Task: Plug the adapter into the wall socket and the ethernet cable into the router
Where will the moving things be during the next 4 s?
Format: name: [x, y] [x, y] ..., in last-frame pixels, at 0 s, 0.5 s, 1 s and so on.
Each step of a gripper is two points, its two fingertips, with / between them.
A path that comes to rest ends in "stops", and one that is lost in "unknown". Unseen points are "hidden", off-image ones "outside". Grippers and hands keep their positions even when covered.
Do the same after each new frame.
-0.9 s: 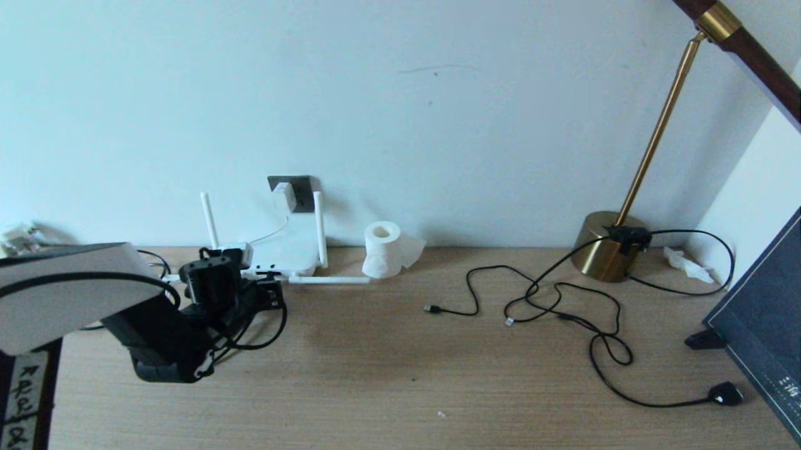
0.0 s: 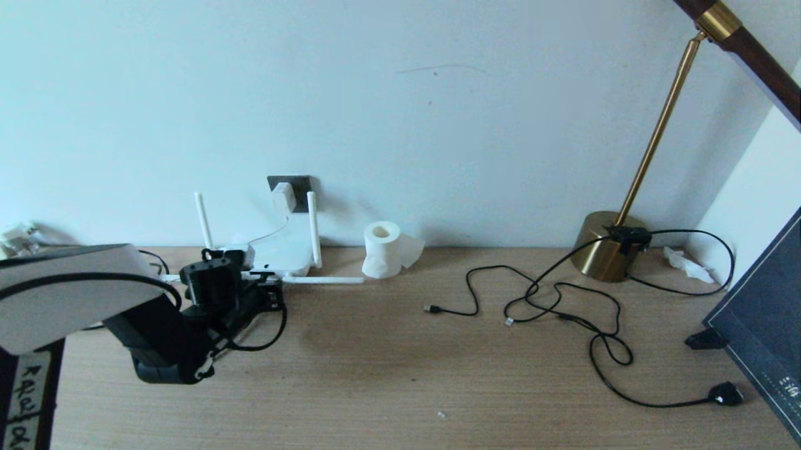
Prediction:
robot's left gripper: [250, 282]/[269, 281] [241, 283]/[278, 283] [236, 285]/[281, 284] [231, 285]/[281, 285] [235, 268]/[266, 269] [205, 249]/[208, 249] outside outside outside

